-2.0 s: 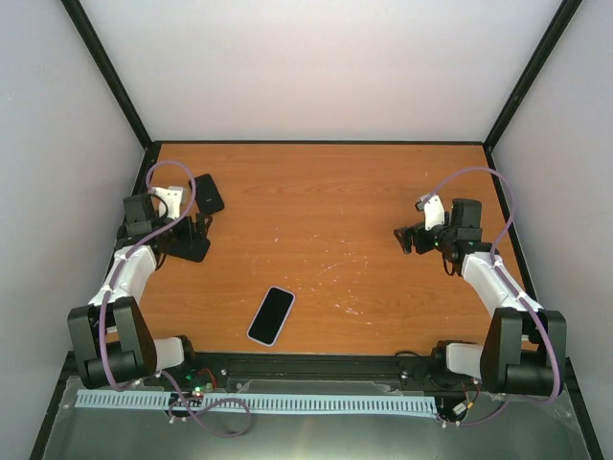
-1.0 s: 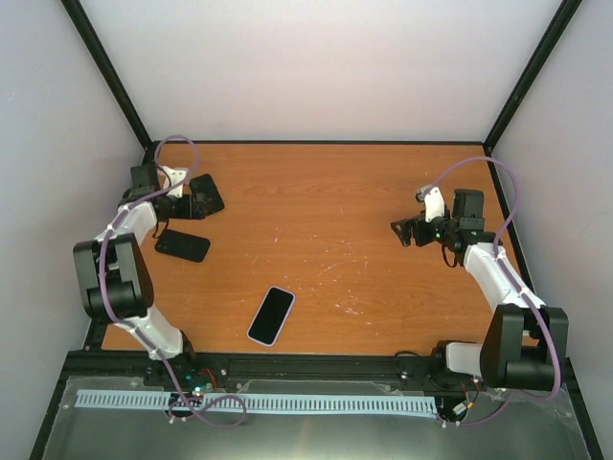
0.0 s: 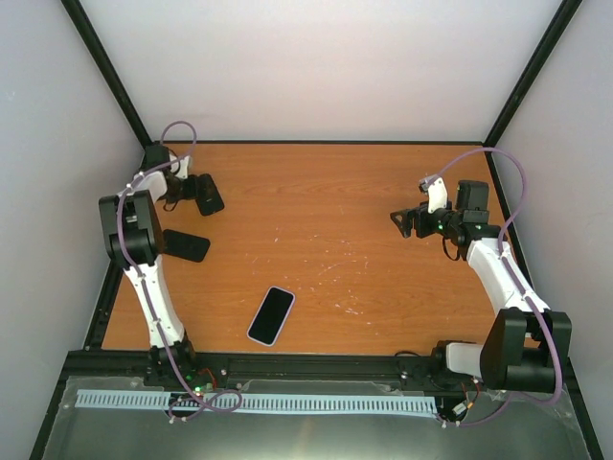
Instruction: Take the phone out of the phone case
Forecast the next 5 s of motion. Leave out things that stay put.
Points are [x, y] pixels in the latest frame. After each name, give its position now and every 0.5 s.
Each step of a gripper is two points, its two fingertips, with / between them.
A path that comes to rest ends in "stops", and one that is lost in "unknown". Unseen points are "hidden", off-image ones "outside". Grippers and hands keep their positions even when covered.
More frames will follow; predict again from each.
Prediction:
black phone case: [207, 195] [226, 199] [237, 204] [241, 209] [263, 213] [305, 215] [328, 221] [336, 222] [342, 219] [350, 209] [352, 212]
dark smartphone: [207, 195] [226, 199] [237, 204] [241, 209] [263, 213] [305, 215] [328, 221] [336, 222] [342, 219] [350, 209] [352, 212]
robot's left gripper: [187, 195]/[213, 189] [222, 189]/[249, 193] [226, 201]/[252, 213] [226, 203]/[247, 213] [249, 207]/[267, 221] [302, 209]/[315, 230] [320, 209]/[331, 233] [328, 210]/[338, 235] [322, 184]/[336, 219] [331, 205]/[339, 241] [334, 212]/[334, 226]
robot's right gripper: [392, 216]/[420, 206] [390, 218]/[418, 207] [393, 214]/[421, 198] [390, 202]/[416, 190] [389, 188]/[413, 186] [369, 199]/[385, 209] [351, 212]/[362, 220] [351, 213]/[353, 215] [358, 211]/[359, 213] [368, 208]/[369, 210] [370, 212]/[370, 214]

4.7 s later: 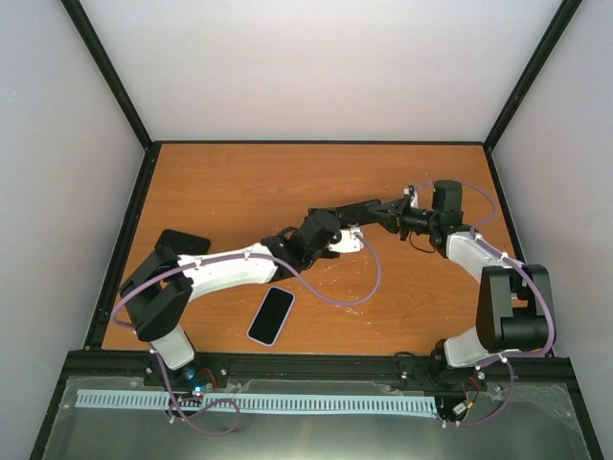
black phone case: [350, 213] [353, 212] [348, 214] [343, 190] [332, 175] [333, 180] [337, 186] stops
dark smartphone: [350, 213] [353, 212] [348, 214] [343, 190] [332, 175] [333, 180] [337, 186] stops
robot's left gripper: [333, 208]/[336, 237] [335, 214]/[335, 217] [328, 212]/[328, 216] [324, 195]/[326, 198] [315, 190]/[316, 191] [317, 199]/[317, 200] [322, 207]/[322, 208] [309, 190]/[316, 206] [296, 194]/[305, 216] [300, 199]/[308, 217] [301, 199]/[309, 214]
robot's right gripper: [369, 210]/[370, 212] [371, 211]/[371, 213] [376, 193]/[379, 219] [393, 177]/[402, 187] [389, 168]/[399, 163] [358, 180]/[362, 171] [352, 174]/[353, 172] stops

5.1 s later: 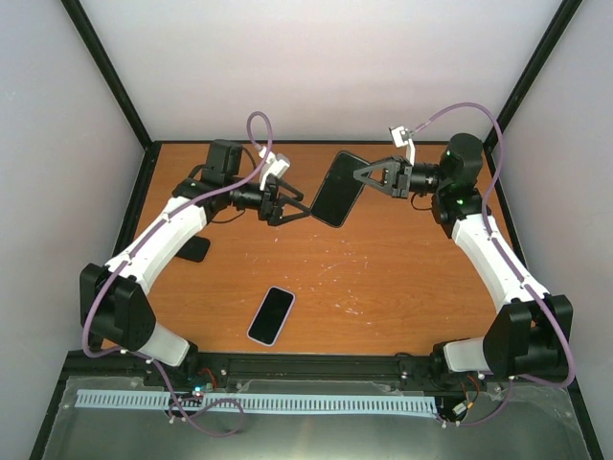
black phone case: [339, 189] [337, 188] [334, 194] [333, 192] [333, 192] [331, 194] [325, 198] [317, 203] [313, 201] [304, 195] [289, 183]
dark smartphone: [339, 189] [337, 188] [334, 194] [333, 192] [333, 192] [331, 194] [325, 198] [317, 203] [313, 201] [304, 195] [289, 183]
robot's left gripper: [302, 197]/[309, 212] [299, 192]/[310, 204] [295, 196]/[299, 217] [300, 204]/[298, 220] [302, 205]/[299, 219] [302, 205]/[298, 219] [302, 205]/[300, 215] [308, 210]/[305, 217] [305, 211]/[305, 212] [295, 207]/[295, 207] [283, 194]/[283, 194]
robot's right gripper: [353, 174]/[353, 173] [353, 172]/[352, 171] [349, 175]/[348, 175] [348, 175]/[348, 174] [348, 173]/[348, 173] [344, 178]/[344, 177] [345, 178]/[344, 177] [329, 185]/[329, 184] [324, 183]/[324, 183] [335, 171]/[341, 167] [330, 175]/[343, 160]

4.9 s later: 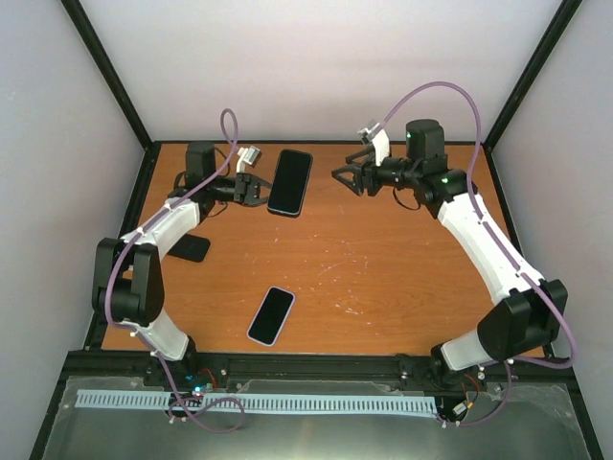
black phone case: [289, 183] [287, 185] [290, 190] [290, 191] [289, 192] [289, 193] [289, 194] [279, 192] [282, 199] [295, 212] [306, 225]
dark smartphone: [289, 183] [287, 185] [290, 190] [290, 191] [289, 192] [287, 194] [285, 195] [277, 197] [310, 196] [334, 198] [341, 201]
robot's left gripper: [284, 195]/[283, 194] [283, 195]/[283, 194] [284, 198]/[284, 196] [284, 199]/[284, 197] [284, 201]/[284, 199] [283, 202]/[283, 200] [282, 205]/[282, 203] [274, 200]/[275, 198] [273, 207]/[274, 205] [301, 227]/[302, 225] [300, 234]/[305, 230]
robot's right gripper: [333, 174]/[346, 161] [298, 198]/[310, 174] [288, 209]/[295, 185] [289, 209]/[296, 186] [291, 205]/[294, 190] [287, 199]/[287, 197] [287, 197]/[287, 195] [273, 200]/[274, 198] [320, 183]/[321, 181] [341, 195]/[342, 193] [343, 195]/[344, 193]

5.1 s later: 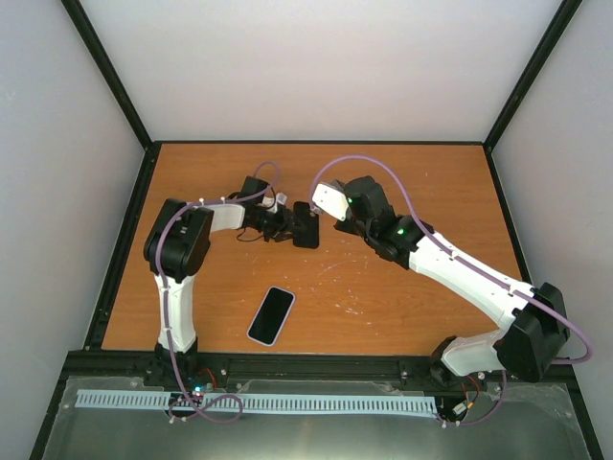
dark smartphone: [341, 200] [336, 195] [311, 189] [294, 186] [284, 189] [280, 187] [278, 183] [267, 172] [265, 163] [279, 165] [287, 168]
robot's left gripper: [298, 235]/[306, 229] [286, 236]/[305, 220] [262, 195]/[273, 179] [271, 194]/[272, 180] [275, 192]/[275, 185] [279, 193]/[279, 191] [272, 185]/[272, 183] [262, 176]/[262, 175] [267, 168]/[267, 168] [281, 170]/[281, 171] [286, 173]/[285, 173]
robot's right gripper: [343, 195]/[343, 193] [338, 191]/[339, 189] [316, 190]/[316, 188] [293, 194]/[293, 192] [284, 202]/[284, 200] [281, 206]/[281, 205] [282, 218]/[283, 199] [290, 201]/[304, 170] [297, 180]/[313, 162] [295, 174]/[300, 173] [293, 171]/[295, 171]

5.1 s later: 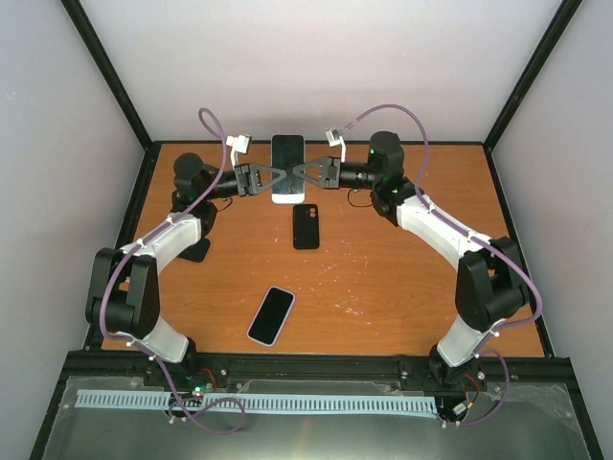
dark smartphone: [288, 169] [300, 174] [332, 191] [336, 216] [333, 220] [328, 222] [327, 225] stops
robot's left gripper: [286, 174]/[286, 174] [276, 175]/[277, 174] [254, 170]/[269, 174] [222, 173]/[250, 176] [221, 172]/[249, 179] [222, 174]/[250, 183] [223, 175]/[251, 184] [225, 189]/[252, 200] [240, 224]/[261, 245] [282, 288]/[285, 323] [289, 305]/[285, 343]
robot's right gripper: [293, 171]/[295, 171] [306, 176]/[306, 176] [338, 192]/[339, 193] [340, 216]/[341, 217] [337, 220]/[338, 220] [331, 222]/[332, 223] [322, 221]/[332, 229] [318, 222]/[338, 232] [321, 226]/[342, 234] [334, 220]/[355, 228] [337, 220]/[358, 229]

